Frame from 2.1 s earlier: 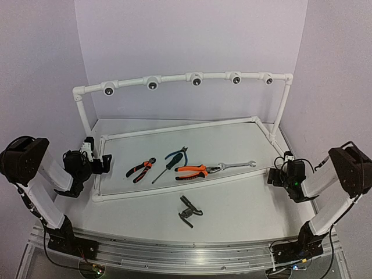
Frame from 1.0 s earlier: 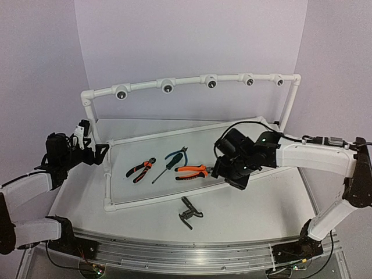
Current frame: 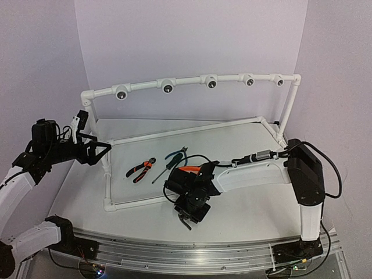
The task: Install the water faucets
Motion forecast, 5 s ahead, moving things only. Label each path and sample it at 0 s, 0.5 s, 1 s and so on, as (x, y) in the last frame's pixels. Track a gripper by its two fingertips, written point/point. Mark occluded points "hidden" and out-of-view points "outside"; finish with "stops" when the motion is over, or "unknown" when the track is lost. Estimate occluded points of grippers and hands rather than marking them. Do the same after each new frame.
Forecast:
dark metal faucet: (189, 213) (193, 208) (187, 185) (172, 158) (163, 143) (167, 141) (171, 138) (172, 139) (180, 135) (198, 125) (198, 120)
robot's left gripper: (96, 139)/(110, 146) (119, 150)/(127, 160) (140, 138)/(138, 164) (148, 124)/(147, 144) (148, 131)/(148, 133) (149, 127)/(149, 132) (152, 127)/(153, 131) (152, 128)/(153, 133) (163, 96)/(162, 120) (154, 62)/(160, 84) (146, 81)/(151, 97)
robot's right gripper: (182, 213)/(191, 220) (187, 214)/(193, 216) (173, 162)/(181, 161) (164, 150)/(172, 148) (160, 145)/(168, 143) (165, 144)/(191, 133) (166, 141)/(179, 130) (160, 141)/(162, 140) (173, 130)/(177, 128) (190, 126)/(195, 124) (191, 126)/(197, 125)

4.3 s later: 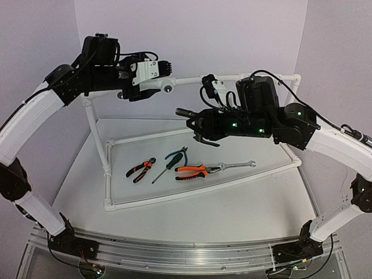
dark metal faucet: (198, 126) (198, 122) (198, 117) (181, 113) (175, 114) (174, 115) (168, 117) stops
white PVC pipe frame: (191, 141) (190, 141) (189, 142) (183, 146) (181, 149) stops
robot's left gripper: (155, 66)/(159, 91) (144, 77)/(150, 95) (147, 88)/(148, 94) (138, 95)/(140, 101) (138, 99)/(140, 104) stops
robot's right gripper: (188, 123)/(194, 122) (191, 126)/(196, 125) (190, 120)/(197, 119) (173, 107)/(180, 105) (166, 110)/(173, 107) (170, 108)/(178, 106) (167, 114)/(174, 112) stops

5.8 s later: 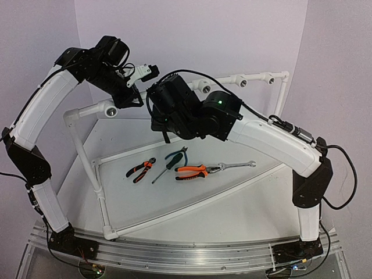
dark metal faucet: (163, 116) (162, 117) (161, 117) (161, 116) (160, 115) (159, 114) (159, 113) (158, 112) (158, 111) stops
robot's left gripper: (140, 100)/(143, 105) (140, 99)/(143, 105) (140, 99)/(143, 105) (140, 99)/(144, 105) (141, 98)/(144, 104) (140, 98)/(143, 104) (140, 98)/(143, 104) (138, 94)/(146, 103) (138, 93)/(146, 102) (135, 90)/(145, 100) (122, 88)/(133, 103)
robot's right gripper: (161, 114)/(169, 114) (157, 115)/(164, 117) (157, 113)/(163, 116) (158, 112)/(163, 117) (157, 109)/(161, 115) (155, 108)/(158, 115) (155, 107)/(158, 114) (156, 105)/(158, 113) stops

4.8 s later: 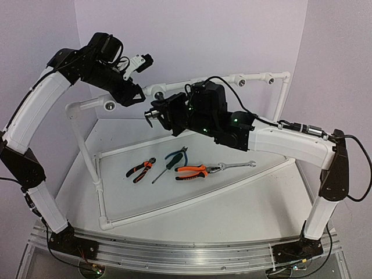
dark metal faucet: (157, 109) (157, 108) (156, 107) (157, 106) (157, 106) (157, 105) (156, 104) (155, 104) (154, 103) stops
robot's left gripper: (134, 89)/(144, 100) (117, 96)/(126, 121) (145, 107)/(152, 129) (147, 106)/(150, 115) (147, 109)/(149, 113) (146, 107)/(147, 111) (145, 106)/(147, 110) (145, 106)/(146, 109) stops
robot's right gripper: (155, 103)/(157, 111) (155, 102)/(157, 109) (155, 101)/(156, 108) (155, 101)/(156, 108) (155, 101)/(157, 108) (161, 94)/(163, 105) (175, 97)/(180, 113) (162, 114)/(180, 90) (154, 121)/(150, 99) (156, 116)/(151, 96) (169, 118)/(163, 97)

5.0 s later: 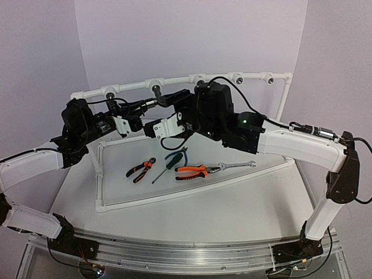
dark metal faucet: (154, 101) (155, 100) (156, 100) (155, 99) (155, 99) (154, 98) (153, 96) (154, 94) (155, 93) stops
robot's left gripper: (144, 103)/(145, 107) (145, 101)/(146, 105) (146, 100)/(147, 104) (146, 100)/(147, 104) (145, 100)/(146, 103) (143, 97)/(145, 102) (138, 84)/(145, 103) (130, 75)/(143, 104) (125, 77)/(139, 105) (128, 83)/(138, 105) (137, 78)/(145, 91)
robot's right gripper: (169, 117)/(164, 97) (170, 114)/(166, 91) (164, 108)/(160, 91) (159, 100)/(158, 93) (158, 99)/(158, 93) (157, 99)/(158, 93) (155, 98)/(158, 93) stops

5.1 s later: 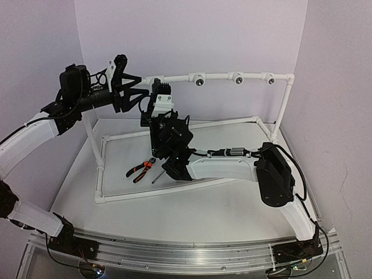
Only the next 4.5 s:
robot's left gripper: (140, 79)/(147, 91) (149, 84)/(155, 91) (156, 87)/(159, 92) stops
robot's right gripper: (154, 95)/(160, 96) (153, 96)/(159, 96) (152, 95)/(158, 96) (148, 99)/(158, 98) (144, 131)/(162, 116) (176, 70)/(201, 57) (153, 91)/(172, 91) (156, 81)/(170, 83) (154, 83)/(163, 85) (156, 84)/(163, 85)

